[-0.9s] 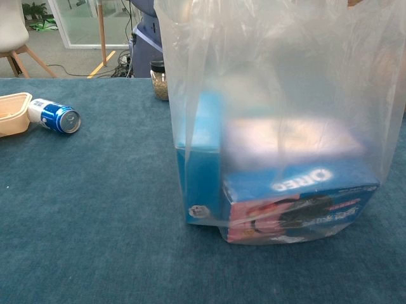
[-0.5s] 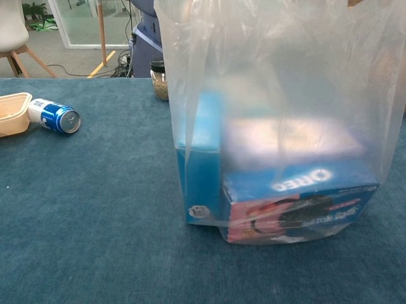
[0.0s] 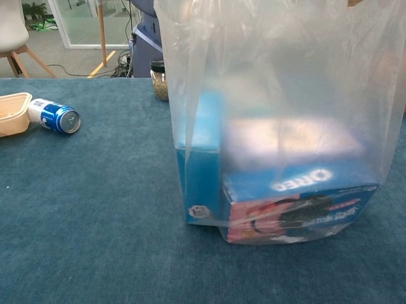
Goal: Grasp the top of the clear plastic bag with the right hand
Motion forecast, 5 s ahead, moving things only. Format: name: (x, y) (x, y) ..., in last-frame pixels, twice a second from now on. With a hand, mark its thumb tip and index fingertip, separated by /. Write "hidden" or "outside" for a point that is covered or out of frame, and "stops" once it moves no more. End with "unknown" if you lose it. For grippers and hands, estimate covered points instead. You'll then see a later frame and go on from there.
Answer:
clear plastic bag of snack boxes: (281, 114) (281, 114) (282, 115) (282, 117) (284, 118) (286, 121) (285, 123) (276, 124) (271, 122) (268, 122) (268, 124)
right hand: outside outside (395, 48)/(381, 3) (363, 37)/(330, 2) (355, 19)/(306, 6) (381, 30)/(320, 19) (395, 59)/(287, 12) (290, 37)/(212, 4) outside outside (311, 3)/(257, 0)

